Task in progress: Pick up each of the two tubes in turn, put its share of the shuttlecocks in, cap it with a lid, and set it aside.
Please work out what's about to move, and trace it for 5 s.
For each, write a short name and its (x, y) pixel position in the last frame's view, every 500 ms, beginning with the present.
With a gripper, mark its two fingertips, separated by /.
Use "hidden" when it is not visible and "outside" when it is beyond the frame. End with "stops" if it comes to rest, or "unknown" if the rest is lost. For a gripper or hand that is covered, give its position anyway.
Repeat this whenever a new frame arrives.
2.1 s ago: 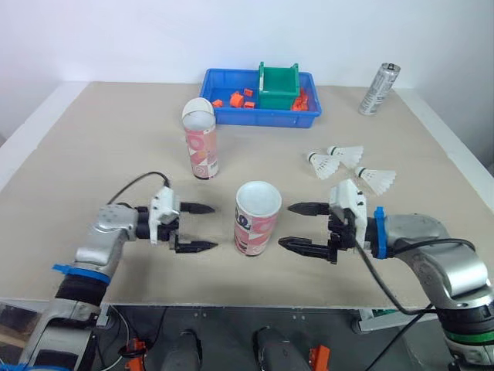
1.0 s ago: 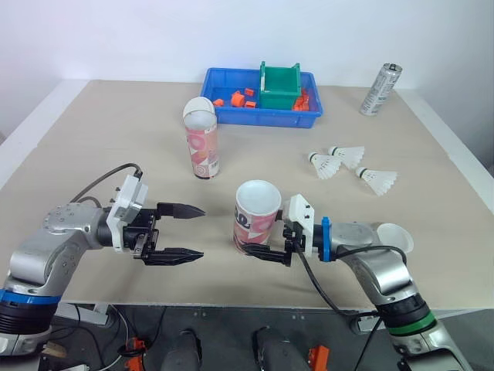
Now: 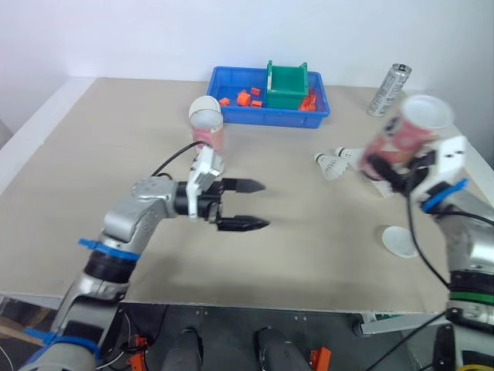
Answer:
pink patterned tube with white cap: (405, 137) (480, 169) (472, 179) (469, 188) (471, 190) (473, 192) (475, 195) (479, 198) stops
pink patterned tube: (208, 143) (201, 145) (202, 145) (206, 145) (210, 145) (214, 144) (218, 144) (222, 143) (229, 143) stops
white shuttlecock: (330, 165) (323, 163) (325, 163) (329, 164) (332, 165) (335, 166) (339, 166) stops
white shuttlecock: (383, 182) (376, 178) (378, 179) (383, 179) (387, 181) (391, 183) (395, 185) stops
white shuttlecock: (354, 157) (346, 155) (348, 155) (353, 155) (356, 156) (359, 158) (363, 159) stops
left gripper: (266, 187)/(270, 223) (299, 167)/(308, 203) (302, 161)/(316, 195) (300, 166)/(315, 199) (261, 171)/(278, 196) (221, 175)/(242, 193) (192, 174)/(215, 187) (206, 155)/(228, 170) (219, 151)/(241, 165) (221, 150)/(244, 163) (223, 148)/(245, 161)
right gripper: (384, 142)/(368, 158) (463, 169)/(448, 182) (444, 179)/(426, 192) (448, 195)/(428, 209) (398, 189)/(378, 206) (349, 184)/(328, 203) (307, 180)/(286, 203) (298, 185)/(277, 211) (299, 184)/(278, 211) (314, 178)/(290, 201) (326, 174)/(299, 194)

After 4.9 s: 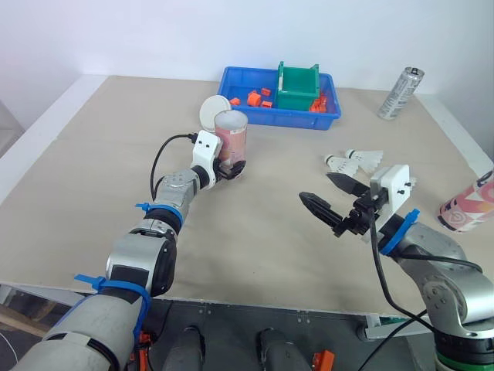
pink patterned tube: (231, 144) (230, 144) (229, 144) (217, 172) (206, 201) (199, 218) (200, 219) (202, 219) (210, 219) (217, 219) (217, 221)
white shuttlecock: (341, 166) (341, 166) (341, 166) (339, 166) (336, 166) (329, 163) (314, 157) (299, 150) (269, 171) (235, 203) (223, 214)
left gripper: (223, 148)/(245, 162) (223, 148)/(245, 161) (223, 149)/(242, 159) (212, 172)/(221, 192) (200, 194)/(200, 224) (193, 208)/(188, 244) (195, 209)/(189, 244) (196, 210)/(190, 244) (202, 211)/(198, 244) (208, 211)/(206, 244) (209, 213)/(206, 247)
right gripper: (326, 174)/(299, 194) (326, 174)/(299, 194) (323, 175)/(296, 195) (330, 176)/(306, 189) (338, 176)/(315, 183) (336, 174)/(317, 178) (319, 168)/(306, 172) (302, 161)/(296, 166) (274, 180)/(271, 186) (252, 189)/(254, 213) (337, 159)/(322, 184)

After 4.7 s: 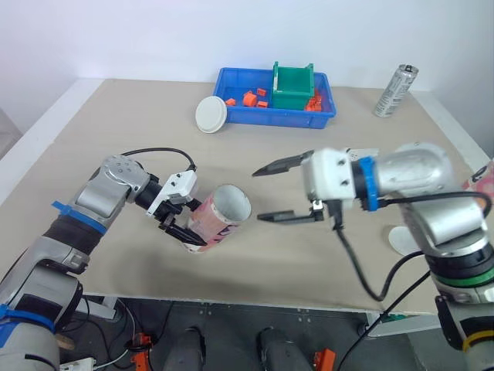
white shuttlecock: hidden (391, 182) (387, 180) (388, 180) (393, 170) (380, 141) (263, 195) (234, 211) (226, 214) stops
right gripper: (252, 175)/(256, 217) (394, 148)/(366, 162) (420, 170)/(389, 177) (404, 187)/(379, 190) (396, 176)/(383, 177) (376, 151)/(372, 155) (275, 198)/(273, 210) (257, 180)/(263, 226) (349, 141)/(327, 166) (380, 153)/(350, 162) (368, 163)/(348, 169)

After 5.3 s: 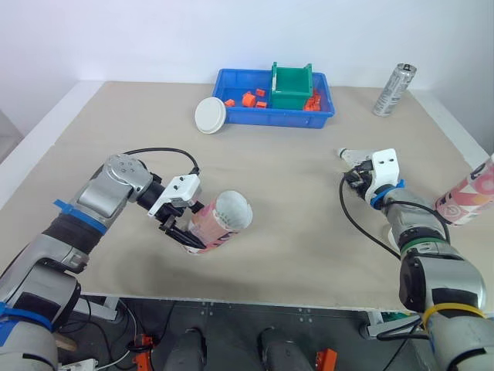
white shuttlecock: (356, 158) (351, 158) (342, 159) (331, 159) (332, 158) (336, 158) (345, 150) (301, 164) (251, 193) (233, 211) (231, 214)
right gripper: (357, 168)/(346, 173) (351, 169)/(344, 173) (342, 173)/(336, 178) (328, 162)/(310, 172) (329, 157)/(314, 168) (333, 158)/(326, 164) (342, 153)/(337, 157) (308, 174)/(304, 178) (265, 200)/(262, 206) (254, 181)/(259, 224) (242, 209)/(241, 215)

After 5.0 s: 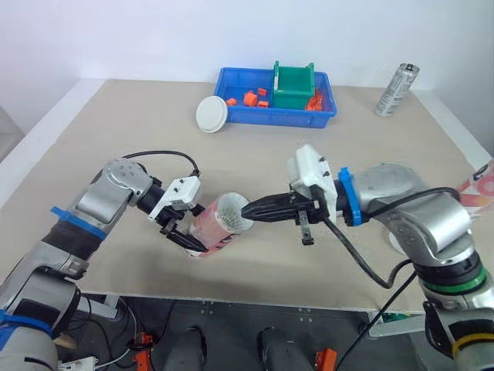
pink patterned tube: (220, 225) (222, 223) (221, 223) (240, 211) (277, 211) (295, 214) (295, 215) (293, 215) (293, 215) (291, 215) (289, 217)
white shuttlecock: (231, 214) (227, 218) (229, 215) (247, 200) (282, 197) (300, 201) (300, 202) (299, 202) (298, 202) (297, 202) hidden
translucent white lid: (408, 240) hidden hidden (413, 244) (413, 242) (410, 241) (408, 239) (403, 238) (361, 204) (318, 183) (295, 193)
left gripper: (211, 216)/(208, 251) (215, 216)/(211, 250) (213, 215)/(210, 249) (230, 206)/(231, 240) (268, 208)/(276, 239) (286, 212)/(295, 241) (287, 212)/(296, 241) (286, 212)/(295, 240) (285, 212)/(294, 241) (283, 212)/(292, 242) (281, 213)/(290, 243)
right gripper: (242, 209)/(241, 215) (225, 218)/(226, 223) (225, 211)/(228, 217) (276, 178)/(278, 183) (363, 189)/(357, 208) (402, 203)/(392, 223) (407, 218)/(401, 230) (403, 225)/(401, 230) (359, 185)/(357, 190) (314, 163)/(313, 168) (287, 176)/(289, 182)

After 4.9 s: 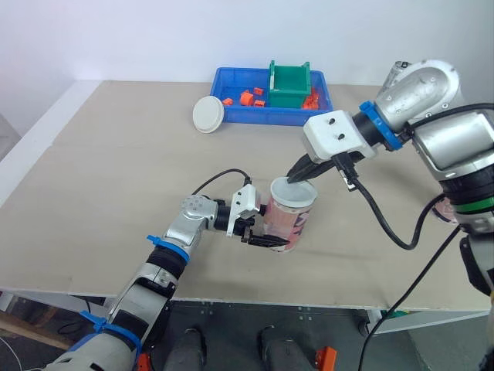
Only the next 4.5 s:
pink patterned tube with white cap: (470, 188) (472, 190) (473, 191) (473, 191) (472, 190) (469, 192) (471, 197) (480, 200) stops
translucent white lid: (293, 192) (299, 197) (300, 199) (298, 198) (297, 198) (296, 200) (295, 203) (296, 204) stops
left gripper: (281, 213)/(289, 243) (283, 215)/(291, 245) (283, 216)/(291, 246) (283, 216)/(290, 246) (282, 216)/(289, 246) (281, 217)/(288, 247) (281, 220)/(289, 250) (283, 220)/(289, 255) (277, 217)/(276, 254) (244, 198)/(239, 235)
right gripper: (286, 175)/(288, 182) (290, 177)/(292, 182) (284, 174)/(294, 191) (282, 152)/(295, 181) (286, 163)/(293, 178) (286, 189)/(289, 194) (288, 179)/(294, 196) (313, 167)/(316, 203) (339, 190)/(331, 224) (328, 215)/(316, 246)

